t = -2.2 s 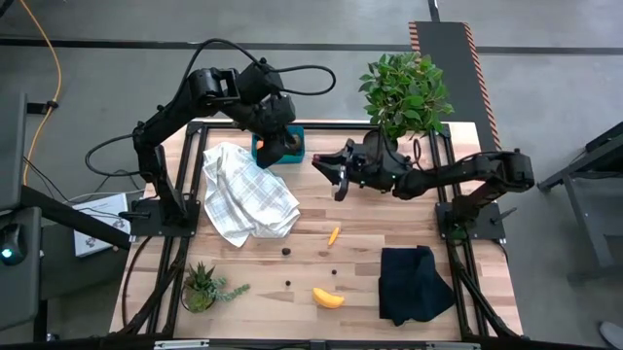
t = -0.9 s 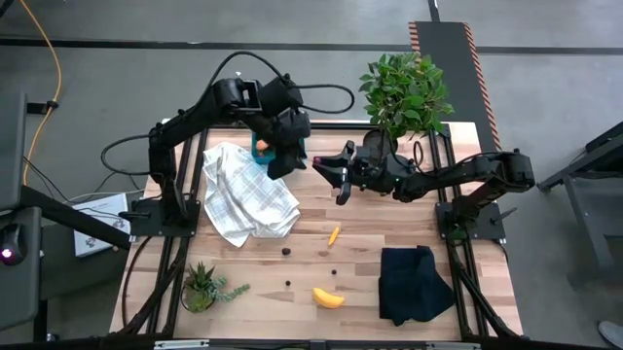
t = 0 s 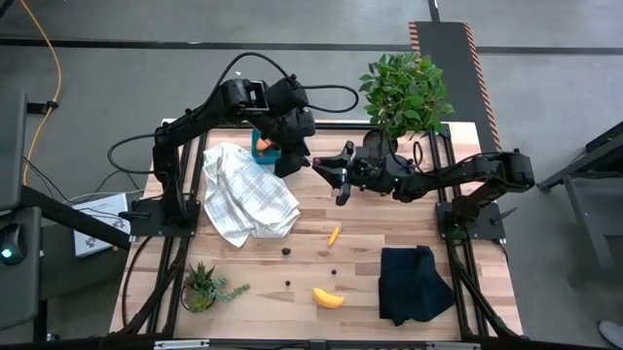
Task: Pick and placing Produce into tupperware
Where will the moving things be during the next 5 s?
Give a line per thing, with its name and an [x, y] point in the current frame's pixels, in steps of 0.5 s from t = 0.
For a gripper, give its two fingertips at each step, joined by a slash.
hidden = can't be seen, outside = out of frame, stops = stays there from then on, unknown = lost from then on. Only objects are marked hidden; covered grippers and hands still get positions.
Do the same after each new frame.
small red berry: [316, 161] [316, 161] [316, 161] [316, 161] [316, 162] [313, 158] [302, 140] [296, 139] hidden hidden hidden
robot's left gripper: [309, 157]/[309, 166] [309, 158]/[309, 164] [309, 161]/[309, 161] [309, 162]/[309, 162] [309, 162]/[309, 162] [307, 162]/[307, 162] [294, 141]/[294, 141] [284, 120]/[284, 120] [272, 131]/[272, 131] [271, 142]/[271, 142] [272, 143]/[274, 144]

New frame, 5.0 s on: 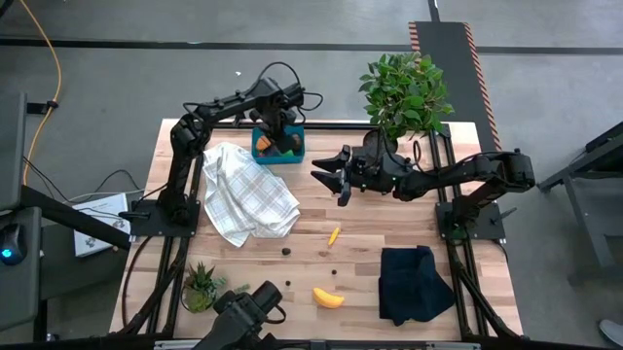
robot's left gripper: [272, 143]/[274, 144] [270, 130]/[273, 134] [273, 142]/[275, 145] [262, 187]/[264, 191] [257, 244]/[258, 248] [257, 240]/[258, 245] [267, 236]/[268, 247] [276, 245]/[276, 256] [281, 247]/[281, 257] [287, 249]/[287, 259] [287, 249]/[287, 260]
robot's right gripper: [311, 172]/[312, 163] [311, 173]/[311, 164] [331, 201]/[331, 191] [337, 220]/[336, 211] [333, 213]/[335, 205] [331, 203]/[335, 196] stops

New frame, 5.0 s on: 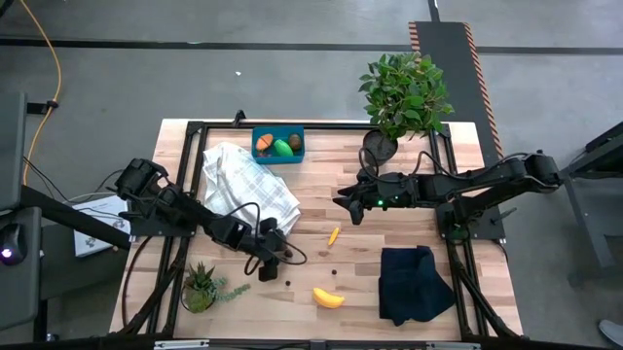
blackberry: [288, 254] [288, 254] [288, 253] [288, 253] [288, 253] [289, 253] [290, 254] [295, 254] [307, 230] hidden hidden
robot's left gripper: [287, 249]/[287, 260] [288, 250]/[287, 260] [291, 245]/[290, 256] [290, 249]/[288, 260] [289, 250]/[287, 259] [288, 252]/[288, 257] [290, 252]/[289, 257] [294, 253]/[294, 258] [303, 227]/[304, 233] [303, 191]/[304, 196] [279, 158]/[282, 162]
robot's right gripper: [333, 200]/[337, 193] [333, 200]/[337, 193] [333, 200]/[337, 194] [333, 201]/[337, 193] [333, 201]/[337, 193] [333, 201]/[337, 193] [333, 201]/[337, 193] [329, 197]/[333, 190] [327, 198]/[329, 189] [343, 183]/[343, 172] [350, 182]/[350, 171]

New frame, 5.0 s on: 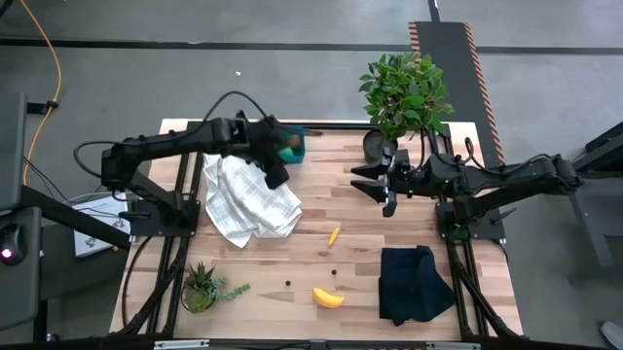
robot's left gripper: [281, 160]/[284, 164] [265, 129]/[268, 133] [269, 138]/[271, 141] [269, 145]/[271, 148] [270, 145]/[273, 149] [268, 150]/[272, 155] [272, 164]/[275, 170] [270, 214]/[274, 222] [269, 227]/[272, 234] [256, 230]/[258, 238] [253, 218]/[255, 226]
robot's right gripper: [350, 182]/[350, 171] [349, 175]/[351, 165] [349, 163]/[352, 154] [349, 161]/[352, 153] [349, 163]/[352, 155] [348, 168]/[351, 160] [349, 185]/[350, 176] [350, 190]/[351, 181] [344, 207]/[345, 198] [318, 209]/[321, 203] [323, 249]/[327, 240]

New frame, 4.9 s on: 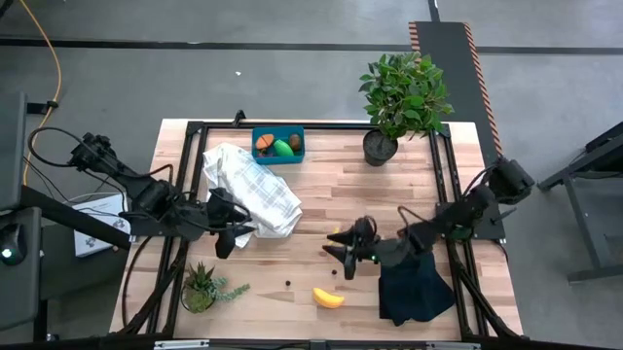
blueberry: [334, 272] [334, 272] [334, 272] [334, 273] [334, 273] [334, 273] [334, 273] [334, 273] [324, 268] [314, 255] [305, 232]
robot's left gripper: [252, 220]/[254, 229] [255, 208]/[258, 216] [255, 208]/[258, 216] [258, 213]/[262, 220] [258, 213]/[261, 221] stops
robot's right gripper: [322, 245]/[326, 236] [337, 262]/[341, 251] [343, 272]/[345, 261] [335, 277]/[337, 266] [330, 280]/[332, 269] [331, 279]/[333, 267] [332, 277]/[333, 269] [332, 275]/[333, 271] [326, 275]/[326, 271] [312, 258]/[313, 256] [306, 232]/[306, 232]

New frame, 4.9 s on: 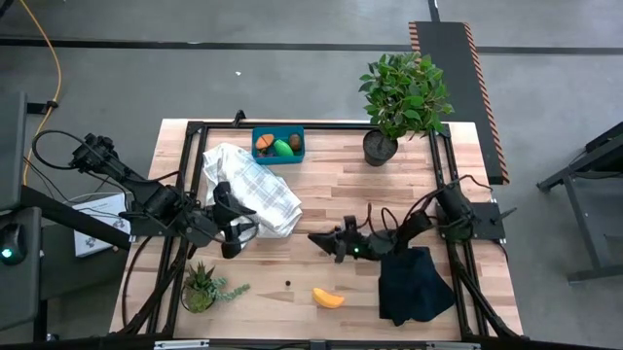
blueberry: [310, 236] [289, 217] [284, 180] [291, 157] [288, 158] [285, 158] stops
robot's left gripper: [257, 213]/[259, 223] [258, 208]/[259, 219] [252, 188]/[256, 198] [257, 177]/[261, 186] [267, 148]/[268, 157] [276, 156]/[274, 163] [278, 157]/[275, 163] stops
robot's right gripper: [309, 237]/[309, 235] [289, 215]/[288, 215] [285, 179]/[284, 181] [292, 156]/[290, 158] [292, 154]/[291, 156] [285, 157]/[284, 158] stops

